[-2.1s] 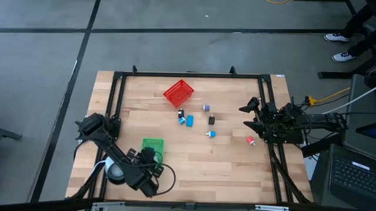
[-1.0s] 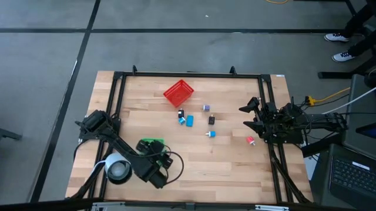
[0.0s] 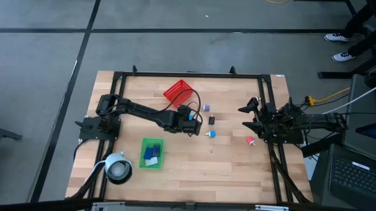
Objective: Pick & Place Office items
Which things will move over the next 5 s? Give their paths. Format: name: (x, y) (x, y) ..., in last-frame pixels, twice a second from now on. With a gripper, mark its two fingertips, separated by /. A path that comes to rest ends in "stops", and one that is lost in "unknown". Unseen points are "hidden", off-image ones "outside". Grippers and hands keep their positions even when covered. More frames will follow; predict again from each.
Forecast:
light blue eraser: (190, 121) hidden hidden (191, 118) hidden hidden (204, 114) (201, 144) (186, 164) (165, 166) (159, 161)
robot's left gripper: (184, 116)/(193, 120) (188, 120)/(197, 123) (187, 119)/(196, 122) (184, 116)/(193, 119) (186, 111)/(195, 114) (186, 113)/(195, 116) (196, 119)/(200, 121) (204, 135)/(207, 141) (185, 164)/(187, 170) (161, 165)/(165, 170) (153, 154)/(158, 158)

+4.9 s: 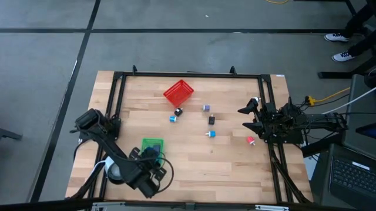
light blue eraser: (159, 161) hidden hidden hidden (149, 149) (149, 148) (149, 148) (149, 148) hidden hidden hidden
robot's left gripper: (153, 156)/(158, 160) (147, 147)/(155, 151) (157, 139)/(166, 143) (167, 123)/(177, 128) (166, 109)/(176, 114) (190, 106)/(195, 115) (203, 117)/(205, 128) (192, 118)/(197, 127) (187, 126)/(192, 136) (181, 128)/(187, 137) (182, 129)/(187, 137)
robot's right gripper: (243, 123)/(238, 111) (243, 124)/(238, 111) (241, 118)/(238, 107) (233, 110)/(235, 100) (228, 104)/(234, 95) (210, 106)/(215, 97) (209, 122)/(211, 112) (215, 135)/(215, 124) (211, 139)/(211, 129) stops

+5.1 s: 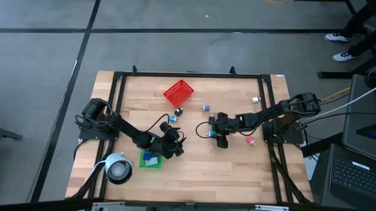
small blue bottle with white tip: (211, 134) (211, 133) (209, 130) (193, 118) (189, 101) (180, 92) (177, 91) (183, 94) stops
robot's left gripper: (182, 129)/(187, 137) (182, 129)/(187, 138) (182, 129)/(187, 137) (185, 129)/(190, 139) (168, 110)/(175, 119) (163, 108)/(170, 116) (165, 110)/(171, 119) (165, 111)/(171, 120) (166, 112)/(171, 121) stops
robot's right gripper: (212, 138)/(212, 129) (211, 137)/(211, 129) (207, 134)/(208, 129) (189, 122)/(190, 117) (187, 100)/(188, 96) (177, 93)/(179, 89) (172, 93)/(177, 87) (184, 103)/(187, 95) (204, 108)/(209, 100) (206, 104)/(211, 97) (214, 115)/(219, 107)

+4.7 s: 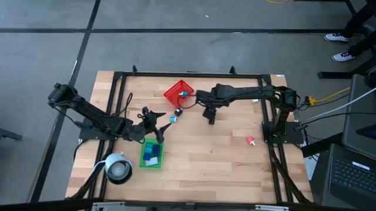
white lamp: (118, 168) (118, 168) (118, 168) (118, 168) (116, 173) (114, 176) stops
robot's left gripper: (167, 114)/(172, 123) (167, 115)/(172, 124) (170, 114)/(174, 125) (164, 129)/(165, 141) (150, 148)/(145, 160) (143, 151)/(138, 163) (141, 161)/(133, 169) (155, 136)/(151, 146) (151, 115)/(149, 126) (134, 109)/(133, 121) (145, 119)/(142, 130)
robot's right gripper: (211, 107)/(215, 98) (212, 120)/(218, 112) (204, 116)/(213, 111) (202, 116)/(212, 115) (201, 118)/(211, 118) (200, 117)/(210, 117) (198, 117)/(208, 117) (196, 119)/(206, 118) (196, 120)/(206, 118) (195, 122)/(205, 120) (194, 122)/(204, 120)

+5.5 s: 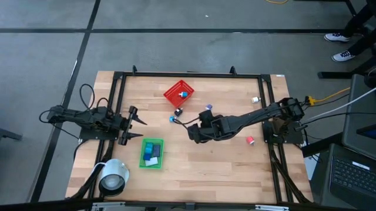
robot's right gripper: (194, 124)/(203, 121) (206, 116)/(216, 115) (207, 122)/(216, 121) (205, 119)/(210, 119) (181, 102)/(186, 101) (178, 90)/(183, 89) (174, 89)/(184, 87) (177, 102)/(186, 98) (201, 111)/(212, 107) (216, 126)/(226, 120) (238, 142)/(249, 136)

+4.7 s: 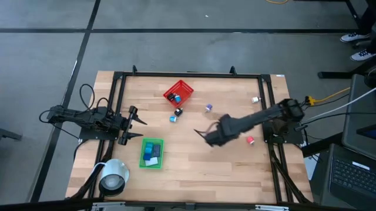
small red bottle: (251, 141) hidden hidden hidden (220, 123) hidden hidden hidden (183, 92) stops
robot's right gripper: (230, 134)/(240, 128) (245, 143)/(255, 138) (247, 144)/(255, 139) (243, 143)/(247, 141) (214, 126)/(217, 123) (187, 96)/(190, 93) (175, 86)/(179, 83) (175, 87)/(181, 84) (183, 82)/(192, 77) (218, 80)/(227, 75) (232, 89)/(242, 86)

